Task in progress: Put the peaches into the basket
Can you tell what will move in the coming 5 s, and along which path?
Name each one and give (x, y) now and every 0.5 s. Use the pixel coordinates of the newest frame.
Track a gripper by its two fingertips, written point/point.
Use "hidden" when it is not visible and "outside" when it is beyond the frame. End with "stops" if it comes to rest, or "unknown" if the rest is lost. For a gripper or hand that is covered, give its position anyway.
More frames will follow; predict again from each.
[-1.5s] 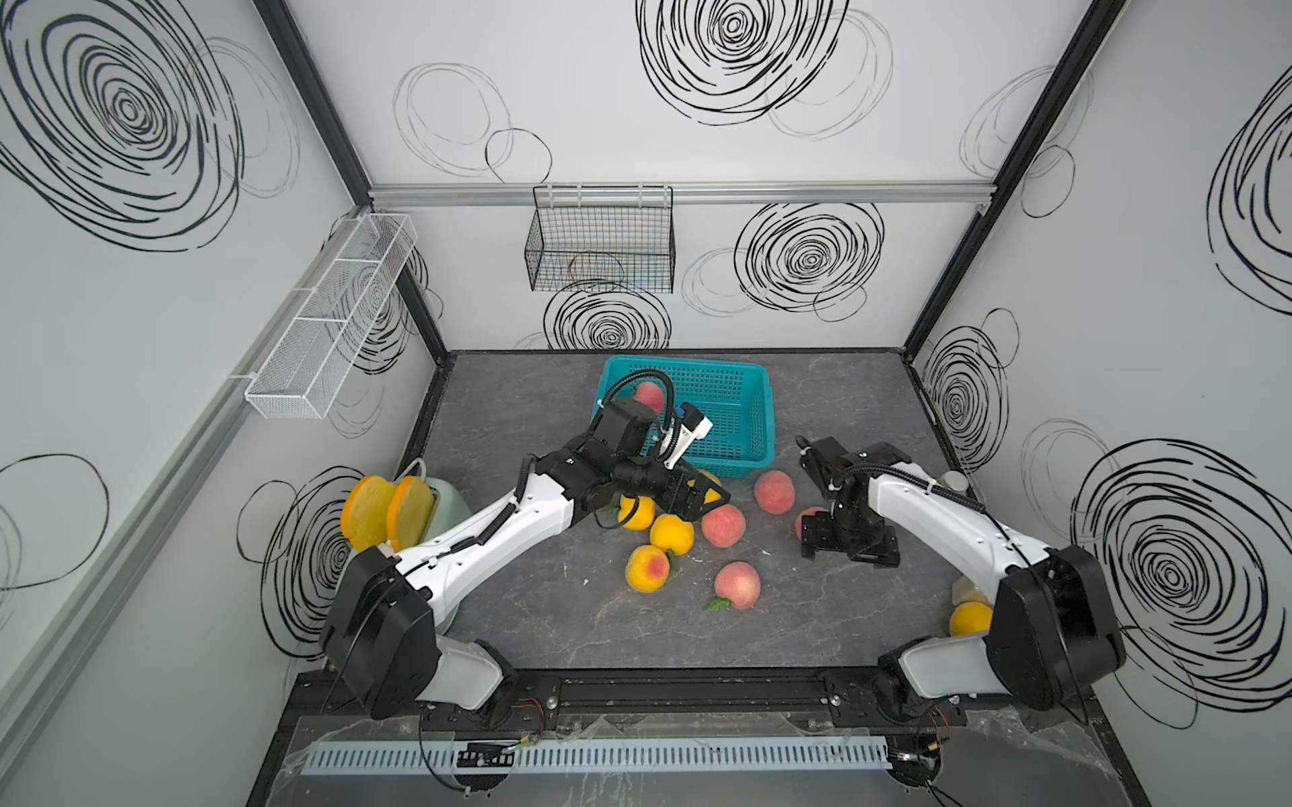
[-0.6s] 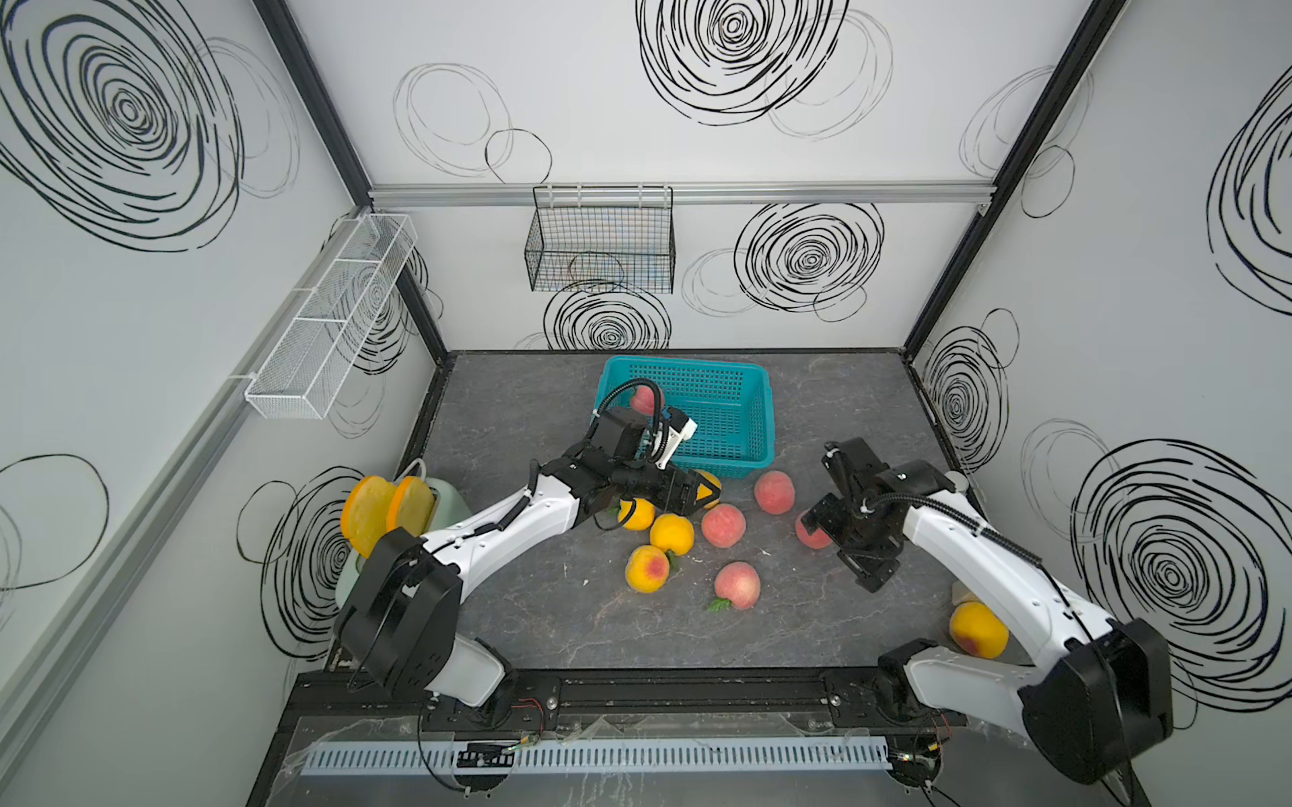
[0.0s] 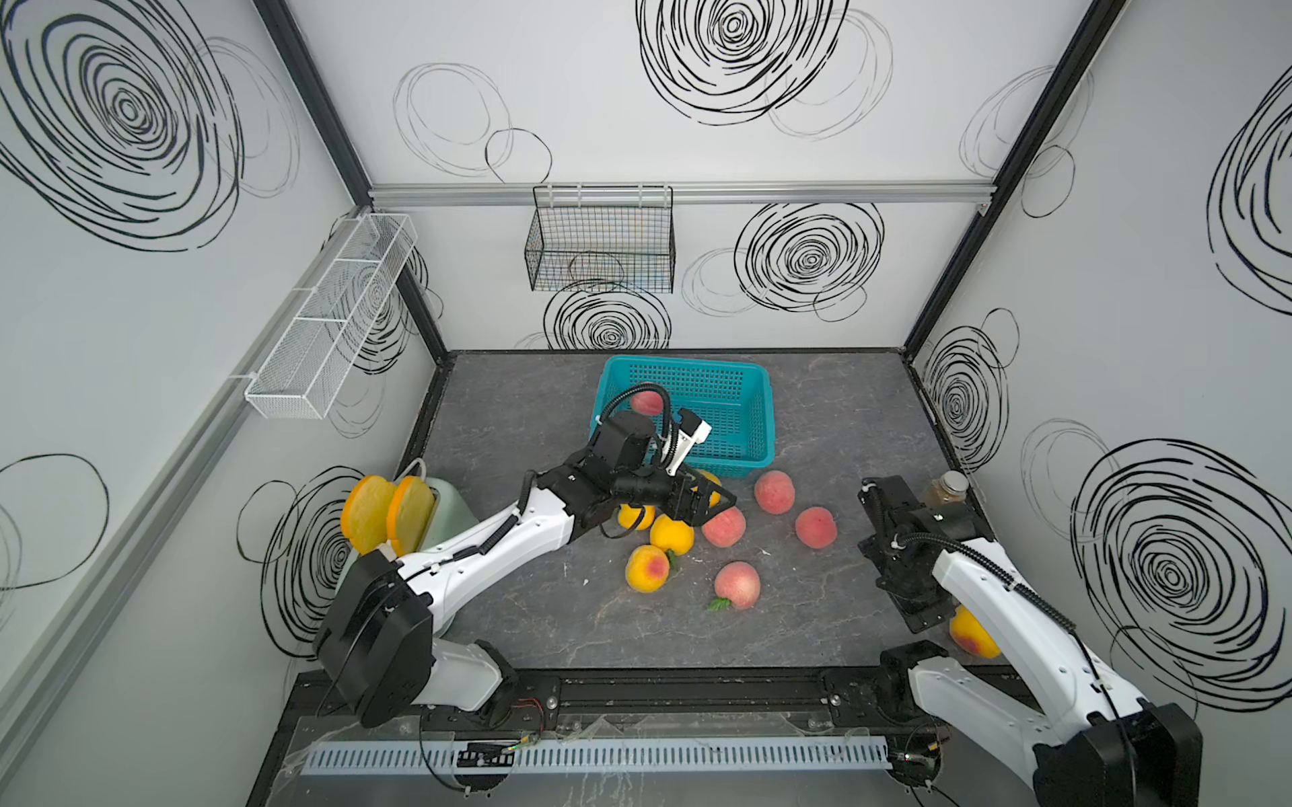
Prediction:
yellow peach: (977, 627) (977, 629) (977, 631) (980, 634) (989, 635) (985, 631) (974, 629) (927, 618) (880, 607) (845, 600) (843, 602)
robot's right gripper: (882, 563)/(918, 620) (930, 574)/(953, 636) (946, 570)/(969, 632) (943, 570)/(969, 630) (938, 542)/(970, 600) (998, 545)/(1027, 609) (988, 575)/(1007, 639) (962, 572)/(979, 633) (972, 515)/(1000, 574) (921, 494)/(962, 544) (849, 534)/(881, 567)

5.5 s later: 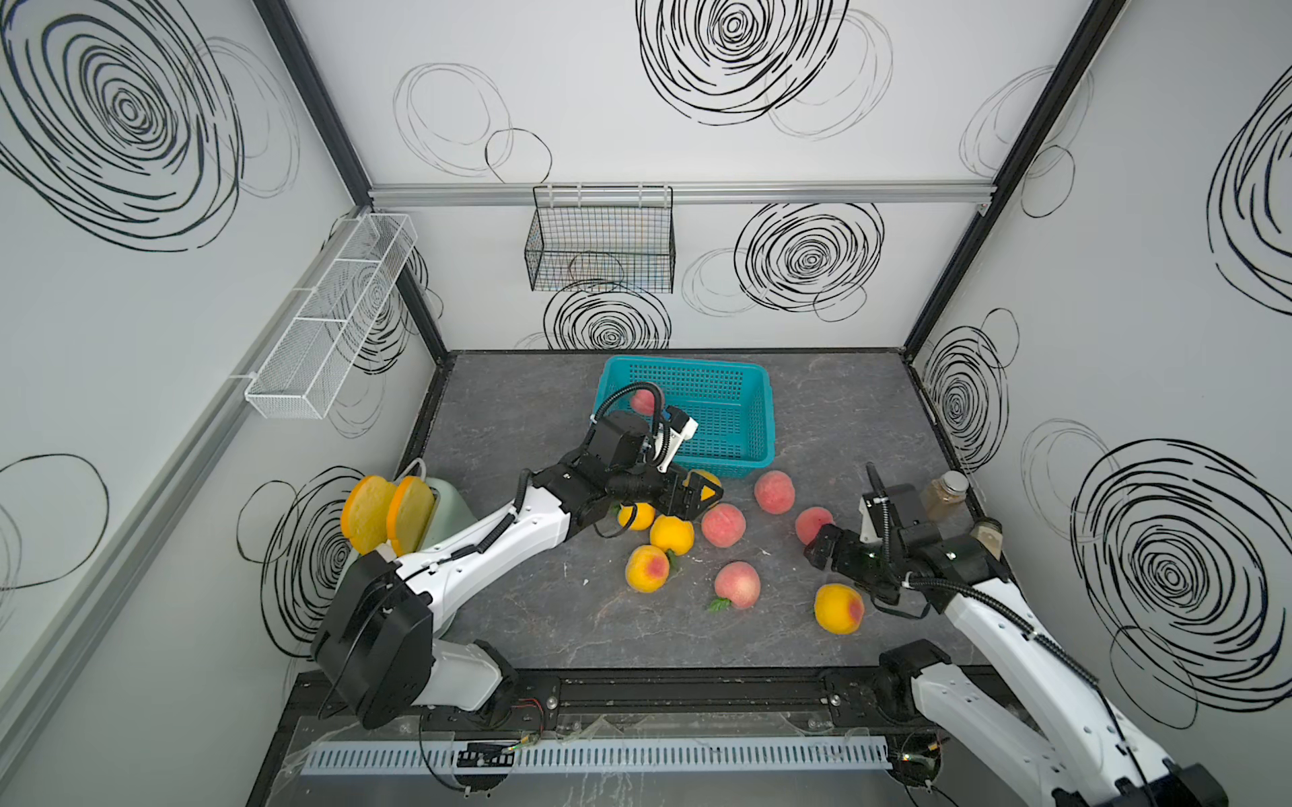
yellow peach: (840, 607) (838, 611) (829, 618) (824, 621) (759, 466) (721, 419) (693, 408) (682, 403) stops
robot's left gripper: (687, 475)/(721, 493) (681, 469)/(715, 486) (677, 467)/(711, 483) (667, 457)/(702, 472) (639, 445)/(675, 454) (594, 435)/(631, 432) (590, 435)/(628, 432) (593, 441)/(631, 437) (593, 447)/(632, 444) (598, 469)/(641, 469) (596, 511)/(641, 511)
robot's right gripper: (806, 552)/(854, 578) (800, 567)/(859, 581) (800, 596)/(856, 600) (809, 601)/(840, 603) (753, 458)/(780, 462) (682, 367)/(702, 370) (665, 378)/(699, 380) (667, 373)/(708, 371) (739, 413)/(779, 416) (764, 452)/(812, 448) (755, 489)/(802, 477)

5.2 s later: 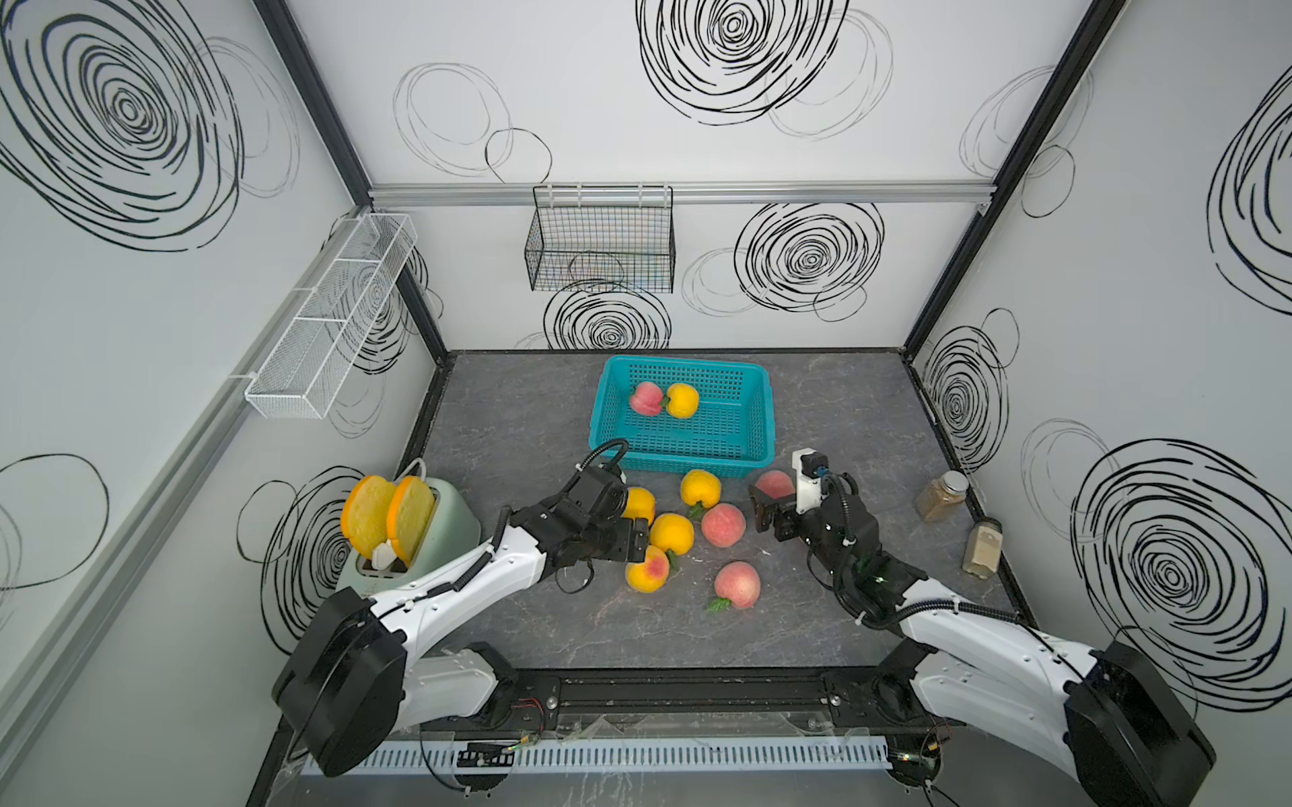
yellow peach with red blush: (646, 569) (652, 575) (648, 569) (648, 568) (652, 565) (663, 504) (676, 414) (727, 385) (737, 393) (713, 398) (713, 409)
robot's left gripper: (601, 535)/(647, 539) (614, 550)/(660, 562) (619, 555)/(663, 571) (618, 562)/(662, 579) (639, 569)/(652, 575) (644, 512)/(661, 520) (666, 420)/(682, 422) (716, 391)/(732, 394) (726, 397)/(741, 399) (696, 402)/(726, 403) (697, 402)/(732, 404)

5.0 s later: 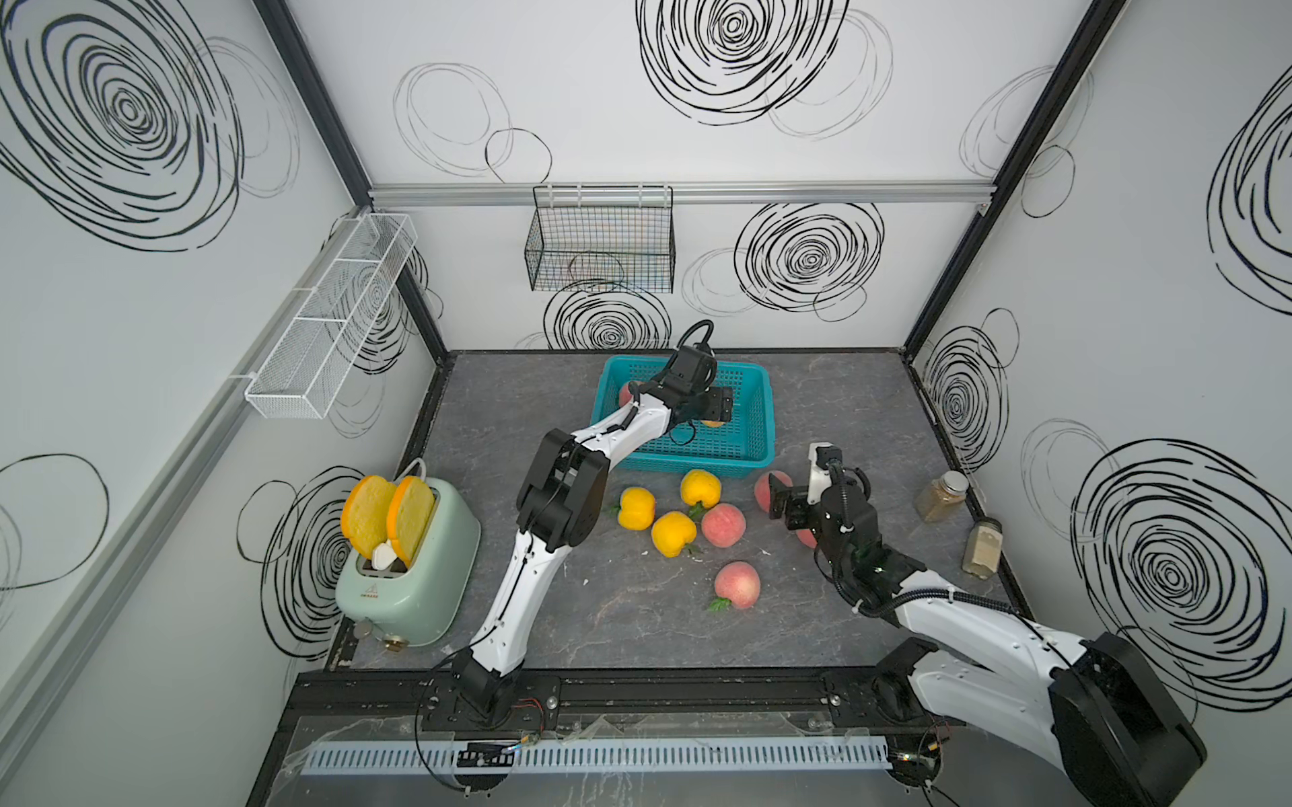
pink peach: (816, 527) (816, 527) (816, 527) (816, 527) (816, 527) (816, 527) (816, 527) (814, 521) (808, 474) (771, 431) (720, 400)
robot's left gripper: (698, 400)/(733, 403) (702, 394)/(738, 397) (697, 416)/(734, 420) (662, 419)/(700, 422) (629, 454)/(664, 454) (632, 453)/(664, 453) (620, 446)/(651, 442) stops
robot's right gripper: (770, 477)/(821, 473) (770, 477)/(820, 473) (774, 477)/(825, 473) (780, 475)/(831, 472) (784, 489)/(833, 490) (784, 486)/(830, 495) (796, 508)/(841, 528) (801, 527)/(820, 537) (806, 483)/(820, 489) (755, 418)/(770, 421) (702, 392)/(716, 394)

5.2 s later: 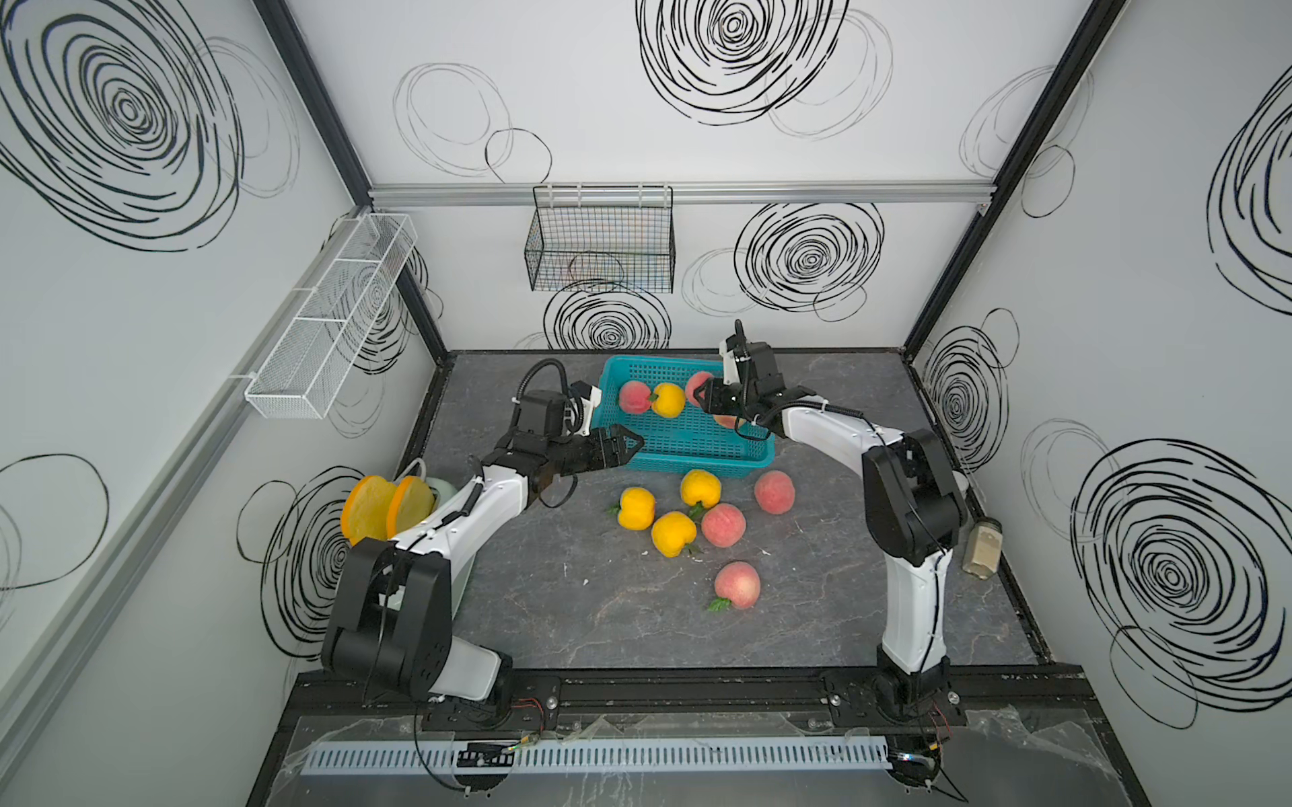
robot's left gripper: (613, 449)/(642, 442) (614, 452)/(643, 445) (614, 454)/(643, 446) (615, 452)/(643, 445) (615, 452)/(643, 445) (615, 453)/(644, 445) (614, 453)/(644, 447) (612, 471)/(649, 470) (617, 500)/(656, 504) stops
robot's right gripper: (697, 392)/(711, 393) (692, 395)/(707, 396) (687, 394)/(712, 394) (687, 396)/(714, 395) (691, 384)/(718, 383) (690, 386)/(718, 384) (698, 398)/(726, 396) (734, 448)/(764, 442) (755, 472)/(788, 465) (758, 485)/(791, 477) (757, 494)/(789, 486)

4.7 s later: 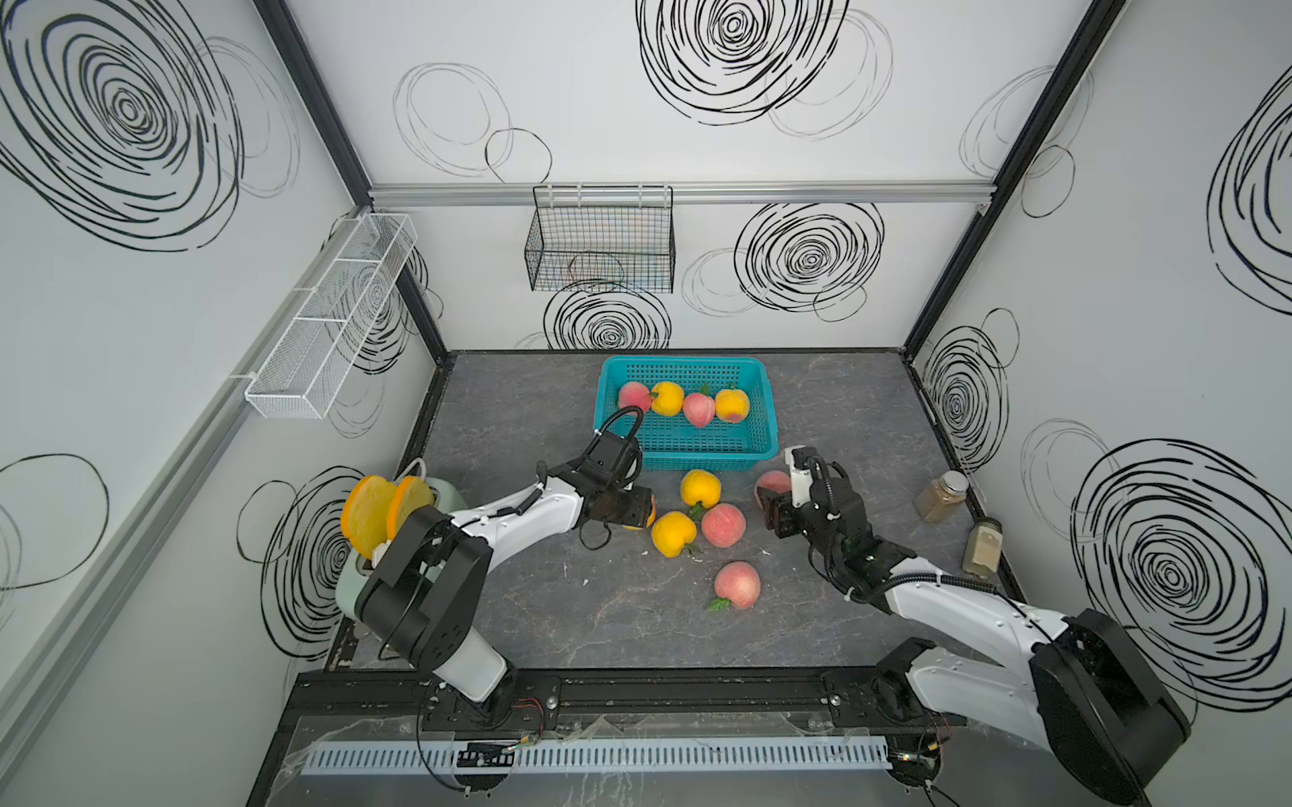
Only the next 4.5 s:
yellow peach: (636, 510) (636, 507) (639, 466) (636, 401) (634, 398) (638, 411) (634, 426) stops
robot's left gripper: (621, 506)/(649, 510) (622, 504)/(648, 509) (626, 466)/(653, 471) (619, 400)/(648, 404) (620, 402)/(646, 404) (628, 408)/(654, 411) (621, 421)/(648, 426) (616, 422)/(655, 430) (617, 413)/(656, 421) (618, 408)/(658, 416)

